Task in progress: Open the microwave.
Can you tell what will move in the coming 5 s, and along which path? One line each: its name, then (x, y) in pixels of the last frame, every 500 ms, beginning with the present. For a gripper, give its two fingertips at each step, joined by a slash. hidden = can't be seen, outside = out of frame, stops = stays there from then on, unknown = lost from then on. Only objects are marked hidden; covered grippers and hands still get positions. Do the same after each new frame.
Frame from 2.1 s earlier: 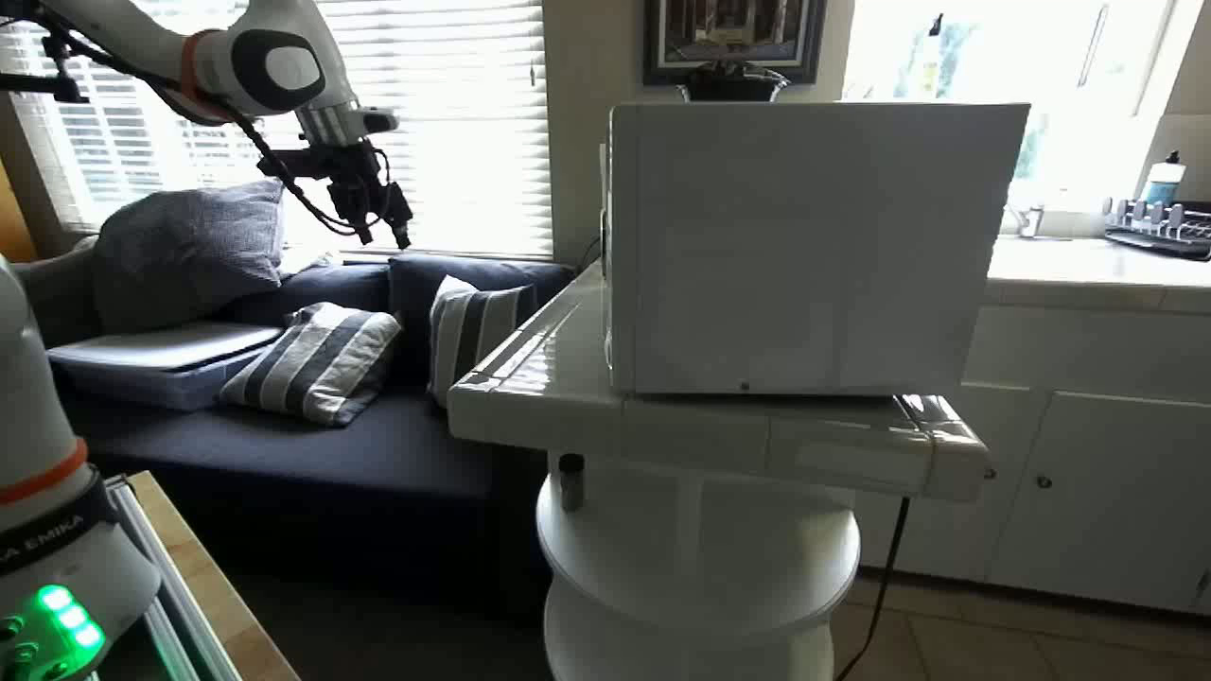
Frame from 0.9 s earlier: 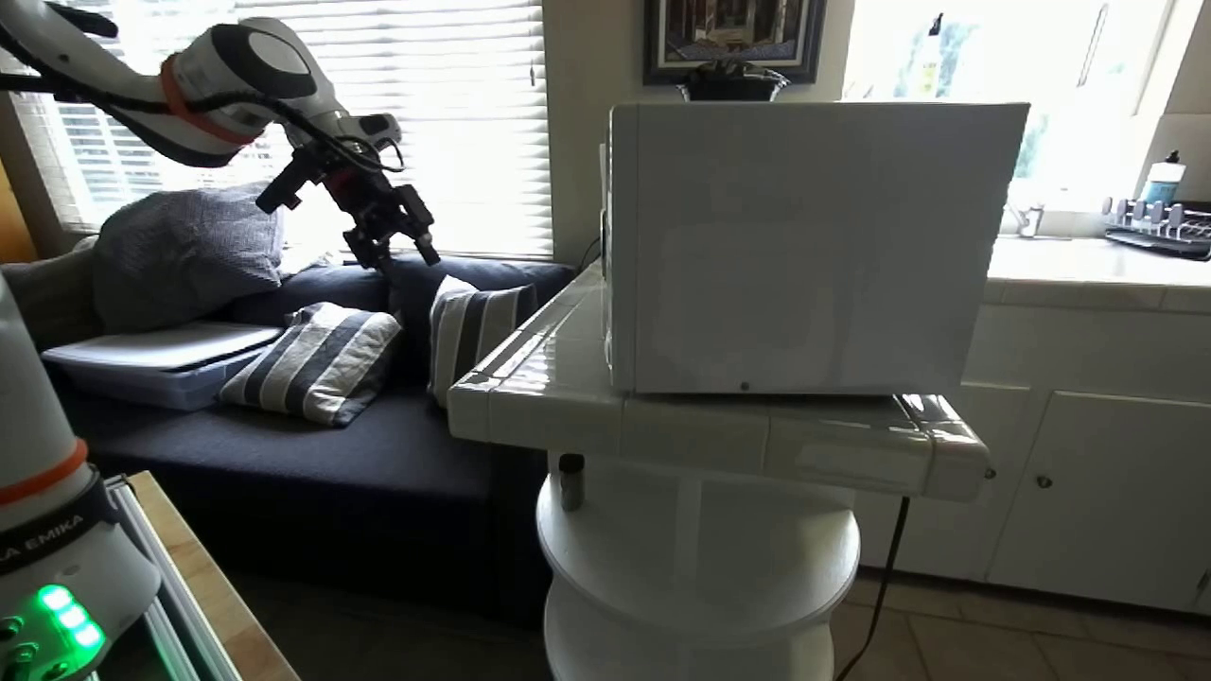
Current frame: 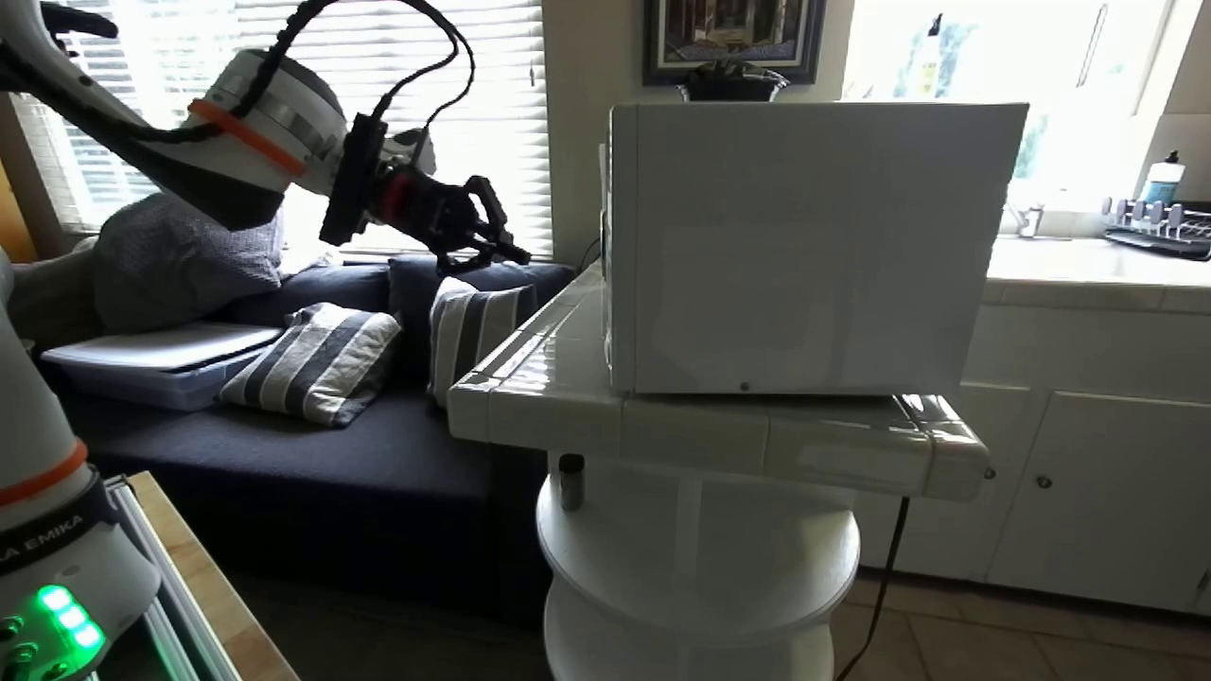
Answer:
gripper: (527, 255)/(526, 256) (545, 319)/(544, 320) (544, 341)/(544, 341) (544, 341)/(544, 341) (549, 334)/(548, 335) (555, 331)/(555, 332) (566, 328)/(565, 328) (577, 339)/(577, 339) (594, 343)/(594, 343) (604, 345)/(604, 346) (611, 345)/(611, 346)

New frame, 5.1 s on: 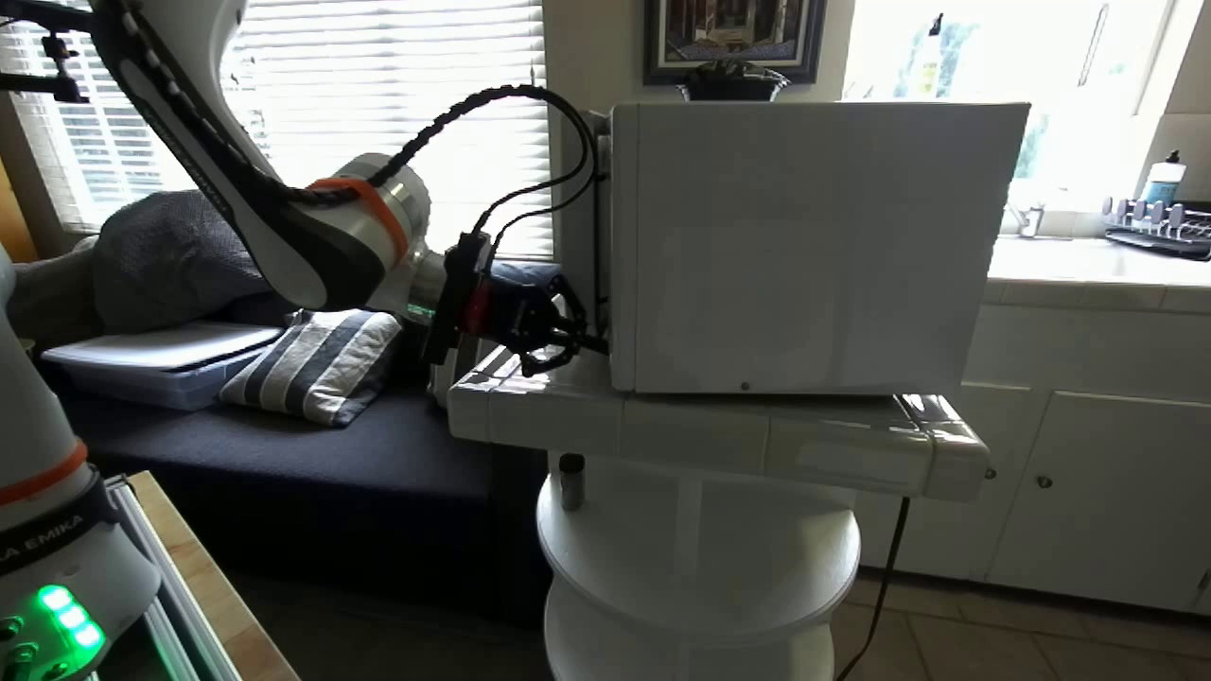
white microwave door: (592, 218) (569, 216) (583, 218) (582, 218) (578, 218) (575, 218) (575, 218) (575, 218) (561, 218) (535, 216) (524, 213)
gripper: (612, 346)/(612, 346) (608, 351)/(608, 352) (566, 355)/(566, 356) (554, 339)/(553, 339) (547, 259)/(547, 260) (535, 184)/(535, 185) (557, 149)/(557, 150) (571, 141)/(570, 141) (524, 130)/(524, 131) (446, 150)/(445, 151) (458, 168)/(458, 168)

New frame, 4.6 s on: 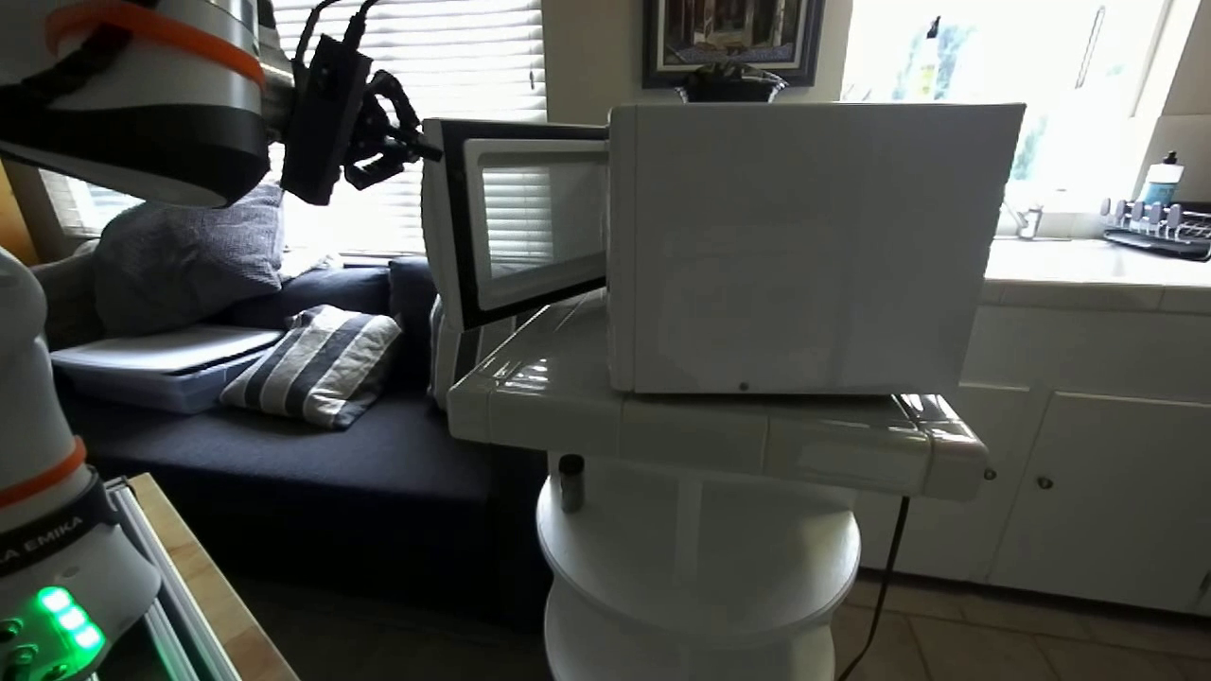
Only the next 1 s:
gripper: (437, 154)/(437, 155) (468, 179)/(467, 180) (492, 235)/(492, 236)

